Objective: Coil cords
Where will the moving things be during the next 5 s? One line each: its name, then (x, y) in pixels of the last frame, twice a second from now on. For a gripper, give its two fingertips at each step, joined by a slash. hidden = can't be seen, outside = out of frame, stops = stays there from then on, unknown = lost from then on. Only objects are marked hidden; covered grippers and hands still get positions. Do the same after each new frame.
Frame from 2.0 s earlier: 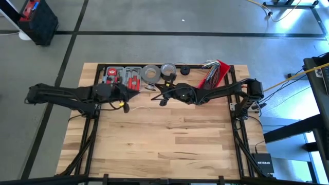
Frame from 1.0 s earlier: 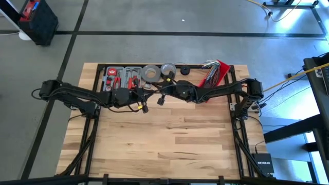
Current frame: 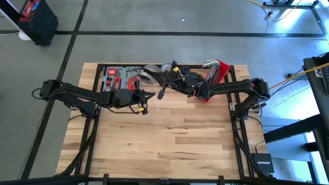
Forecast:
white cord: (150, 85) (150, 87) (151, 87) (148, 90) (146, 93) (147, 95) (149, 95) (150, 92) (149, 87) (148, 82) (146, 85)
robot's left gripper: (155, 94)/(155, 95) (150, 94)/(151, 97) (156, 93)/(157, 98) (157, 94)/(157, 96) (144, 87)/(144, 87) (131, 87)/(131, 87) (141, 90)/(141, 90) (152, 93)/(152, 94) (154, 93)/(154, 93) (154, 93)/(154, 93) (151, 92)/(151, 92)
robot's right gripper: (149, 73)/(150, 72) (149, 75)/(150, 75) (149, 75)/(150, 75) (149, 75)/(149, 75) (150, 85)/(150, 84) (158, 89)/(158, 89) (153, 87)/(153, 87) (150, 84)/(150, 84) (147, 77)/(147, 77) (150, 72)/(150, 72) (152, 74)/(152, 74)

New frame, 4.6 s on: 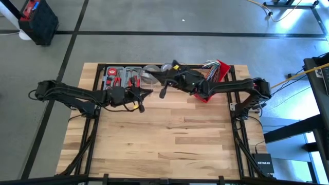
white cord: (148, 81) (145, 86) (143, 91) (144, 90) (147, 88) (146, 84) (148, 84) (149, 84) (148, 89) (146, 94) (147, 92)
robot's left gripper: (154, 94)/(154, 94) (148, 90)/(148, 90) (131, 85)/(131, 85) (136, 90)/(136, 90) (150, 93)/(150, 93) (154, 91)/(154, 91) (155, 92)/(155, 92) (154, 92)/(154, 92) (142, 88)/(142, 88) (137, 92)/(137, 92) (144, 93)/(144, 93)
robot's right gripper: (151, 71)/(151, 71) (152, 77)/(152, 77) (154, 88)/(154, 88) (153, 83)/(153, 82) (152, 82)/(152, 82) (151, 80)/(151, 79) (149, 79)/(149, 79) (153, 76)/(153, 76) (153, 88)/(153, 87) (154, 92)/(154, 91) (151, 89)/(151, 88)

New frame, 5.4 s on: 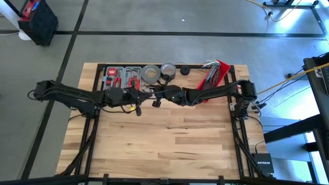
white cord: (148, 90) (147, 89) (147, 89) (150, 89) (153, 89) (156, 90) (155, 94) (150, 92) (151, 90) (152, 91) hidden
robot's left gripper: (153, 95)/(153, 95) (154, 94)/(154, 94) (154, 94)/(154, 94) (153, 92)/(153, 92) (152, 92)/(152, 92) (152, 92)/(152, 92) (143, 89)/(143, 89) (143, 91)/(143, 91) (151, 94)/(151, 94) (151, 97)/(151, 97) (142, 94)/(142, 94)
robot's right gripper: (150, 86)/(150, 86) (147, 84)/(147, 84) (147, 85)/(147, 85) (148, 87)/(148, 86) (151, 87)/(151, 87) (153, 87)/(153, 87) (156, 92)/(157, 92) (151, 89)/(151, 89) (151, 85)/(151, 85) (150, 85)/(150, 85) (159, 98)/(159, 98)

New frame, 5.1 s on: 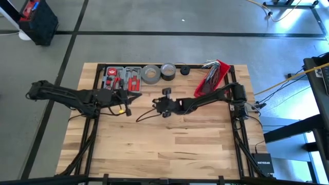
robot's left gripper: (142, 94)/(142, 94) (144, 94)/(144, 94) (143, 95)/(143, 95) (145, 103)/(145, 106) (150, 106)/(150, 110) (152, 104)/(152, 107) (152, 106)/(152, 106) (147, 97)/(147, 97) (141, 98)/(141, 98) stops
robot's right gripper: (159, 99)/(159, 98) (158, 101)/(158, 100) (156, 104)/(156, 103) (156, 104)/(156, 103) (156, 104)/(156, 103) (156, 105)/(156, 104) (155, 105)/(155, 104) (165, 102)/(165, 97) (160, 98)/(161, 92) (154, 105)/(155, 99) (153, 106)/(153, 100)

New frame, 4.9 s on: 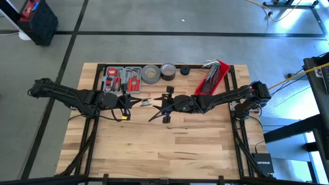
white cord: (146, 103) (146, 103) (147, 103) (152, 99) (146, 98) (143, 92) (140, 87) (138, 86) (138, 85) (144, 88) (142, 94)
robot's left gripper: (141, 99)/(141, 99) (141, 99)/(141, 99) (142, 99)/(142, 99) (148, 98)/(148, 98) (140, 97)/(140, 97) (136, 86)/(136, 87) (135, 87)/(135, 87) (129, 81)/(129, 81) (126, 76)/(126, 76) (134, 86)/(134, 86) (136, 93)/(136, 93)
robot's right gripper: (153, 105)/(154, 99) (153, 105)/(153, 103) (150, 106)/(150, 106) (147, 111)/(147, 111) (163, 97)/(163, 97) (153, 107)/(153, 107) (169, 97)/(169, 96) (164, 91)/(164, 91) (160, 120)/(160, 120) (165, 99)/(167, 94) (153, 99)/(154, 93)

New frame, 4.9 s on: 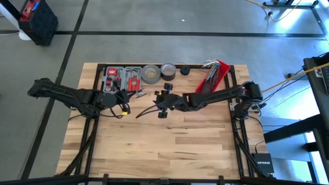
robot's right gripper: (153, 101)/(154, 95) (152, 99)/(152, 94) (153, 98)/(153, 98) (144, 112)/(144, 112) (159, 98)/(159, 98) (167, 85)/(167, 85) (151, 127)/(151, 127) (173, 85)/(173, 85) (167, 93)/(169, 91) (160, 119)/(159, 113) (150, 101)/(151, 95)

